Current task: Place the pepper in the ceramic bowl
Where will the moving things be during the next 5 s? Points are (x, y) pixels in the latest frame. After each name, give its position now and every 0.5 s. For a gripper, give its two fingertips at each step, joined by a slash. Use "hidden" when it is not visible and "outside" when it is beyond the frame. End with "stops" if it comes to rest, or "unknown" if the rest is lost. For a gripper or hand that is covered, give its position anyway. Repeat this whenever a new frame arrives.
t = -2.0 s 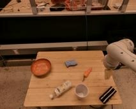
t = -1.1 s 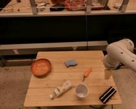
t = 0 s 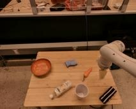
robot's right gripper: (100, 78)/(95, 64) (96, 79)/(92, 65) (94, 79)/(89, 65) (93, 79)/(87, 66) (93, 79)/(86, 67) (93, 78)/(85, 67) (93, 78)/(85, 68) (92, 79)/(84, 69) (92, 80)/(84, 69) (92, 80)/(84, 70) (91, 79)/(85, 71)

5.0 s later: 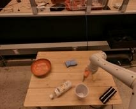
orange pepper with green stem: (87, 73) (87, 73) (88, 74) (87, 74) (85, 74) (82, 73) (80, 72) (76, 71) (71, 70) (67, 70) (62, 71)
robot's right gripper: (91, 79)/(85, 71) (92, 79)/(85, 71) (89, 76)/(87, 74) (88, 75)/(87, 74) (86, 75)/(86, 74) (83, 73)/(82, 73) (80, 72)/(79, 71) (77, 71)/(76, 70) (71, 70)/(70, 69) (67, 70)/(65, 70) (64, 71)/(63, 70)

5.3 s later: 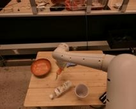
orange pepper with green stem: (60, 71) (54, 69) (50, 67) (47, 66) (46, 65) stops
robot's right gripper: (61, 70)/(60, 69) (56, 69)/(54, 68) (51, 68)/(50, 67) (49, 66)/(48, 66) (48, 65)/(47, 65) (48, 65)/(47, 65) (48, 65)/(47, 65) (49, 65)/(47, 64) (49, 65)/(47, 64) (50, 66)/(46, 64) (50, 66)/(45, 64)

